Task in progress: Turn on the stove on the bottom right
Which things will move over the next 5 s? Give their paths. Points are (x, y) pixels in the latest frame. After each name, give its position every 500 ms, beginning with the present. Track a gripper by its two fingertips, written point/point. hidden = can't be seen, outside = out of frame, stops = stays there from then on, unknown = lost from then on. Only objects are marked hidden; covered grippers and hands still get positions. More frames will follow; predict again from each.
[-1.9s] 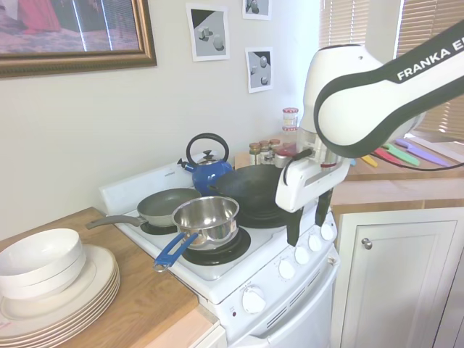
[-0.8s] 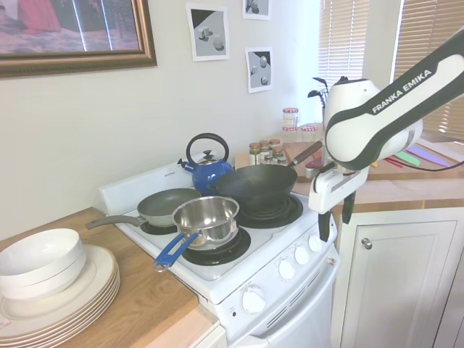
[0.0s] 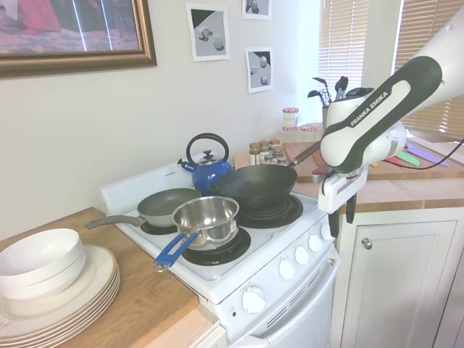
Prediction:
robot gripper: (335, 237)/(349, 223) (336, 237)/(345, 228) (338, 232)/(342, 228) (339, 227)/(342, 224) (336, 229)/(339, 227) (334, 232)/(338, 229) (334, 228)/(337, 225) (331, 223)/(335, 221) (331, 227)/(334, 225) stops

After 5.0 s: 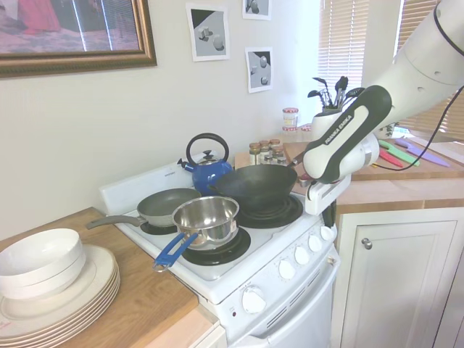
robot gripper: (328, 227)/(332, 225) (328, 228)/(332, 225) (327, 228)/(331, 225) (325, 231)/(330, 228) (323, 234)/(328, 231) (323, 238)/(328, 234) (323, 241)/(327, 236) stops

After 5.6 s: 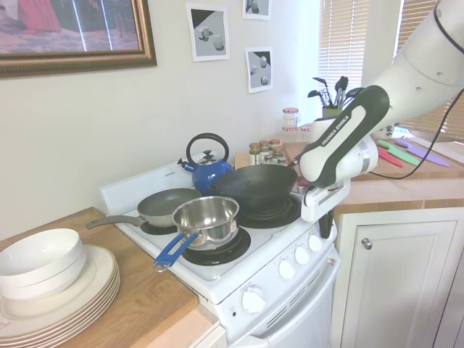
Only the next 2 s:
robot gripper: (325, 239)/(328, 234) (326, 239)/(330, 235) (326, 241)/(332, 234) (323, 242)/(336, 232) (320, 243)/(338, 230)

